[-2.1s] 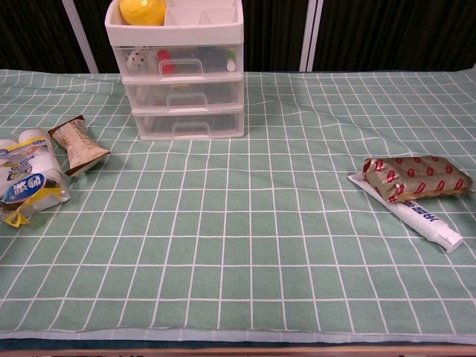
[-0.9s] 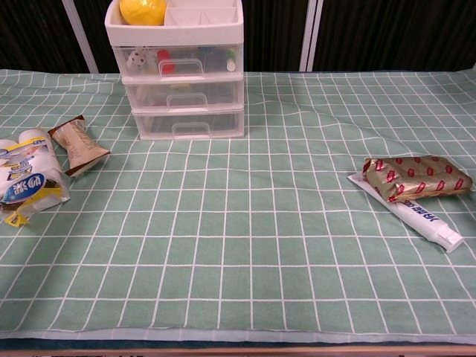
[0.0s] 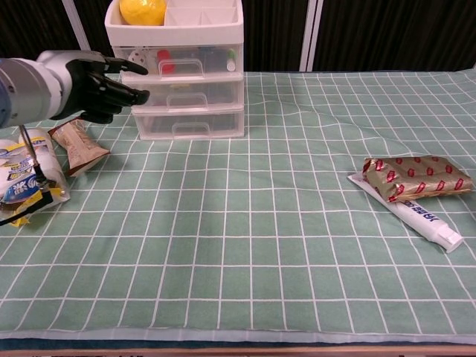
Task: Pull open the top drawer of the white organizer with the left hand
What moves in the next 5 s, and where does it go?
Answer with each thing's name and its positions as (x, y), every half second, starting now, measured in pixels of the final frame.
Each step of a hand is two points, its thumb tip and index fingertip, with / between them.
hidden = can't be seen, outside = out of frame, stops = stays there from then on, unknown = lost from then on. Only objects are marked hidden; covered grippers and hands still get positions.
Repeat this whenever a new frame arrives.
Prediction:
left robot hand: (147, 72)/(148, 94) (176, 71)/(183, 91) (195, 74)/(201, 89) (197, 69)/(204, 84) (201, 73)/(208, 88) (206, 75)/(213, 90) (209, 80)/(213, 94) (210, 87)/(209, 99) (205, 63)/(198, 83) (189, 43)/(180, 66) (170, 53)/(163, 70)

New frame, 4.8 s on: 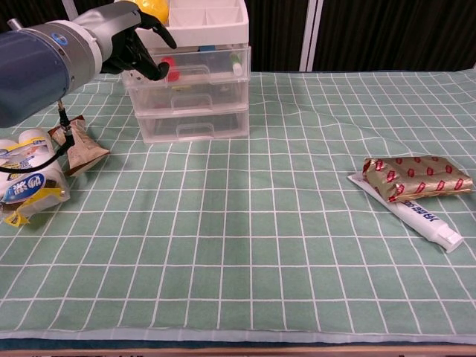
white plastic drawer organizer: (184, 67) (184, 67) (186, 69) (188, 70) (197, 71) (204, 71) (212, 72) stops
clear plastic top drawer: (184, 65) (184, 65) (190, 70) (195, 77) (206, 80) (213, 83) (221, 86) (223, 89) stops
small red cup: (170, 69) (170, 69) (175, 77) (178, 86) (190, 91) (195, 95) (203, 99) (204, 104) stops
left robot hand: (175, 47)/(167, 66) (164, 63)/(157, 77) (174, 73)/(165, 79) (179, 86)/(170, 90) (190, 91)/(179, 94) (196, 94)/(185, 97) (203, 98)/(193, 102) (207, 91)/(198, 119) (211, 73)/(200, 124) (216, 30)/(195, 75) (210, 44)/(181, 68)

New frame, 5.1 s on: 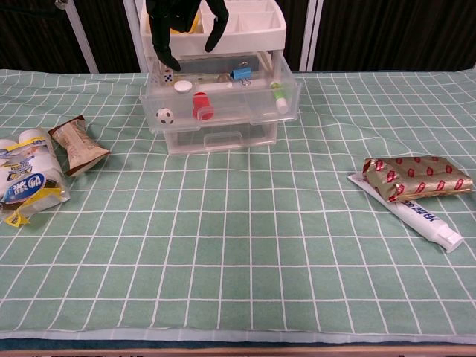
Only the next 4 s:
small red cup: (202, 106) (202, 106) (202, 106) (207, 108) (209, 96) (211, 53) (143, 53) (123, 174) (138, 220)
left robot hand: (208, 51)/(178, 69) (213, 75)/(187, 91) (215, 88)/(190, 103) (218, 96)/(198, 109) (217, 86)/(201, 96) (218, 41)/(201, 54) (149, 38)/(130, 54) (130, 162)/(112, 176) (145, 210)/(129, 221)

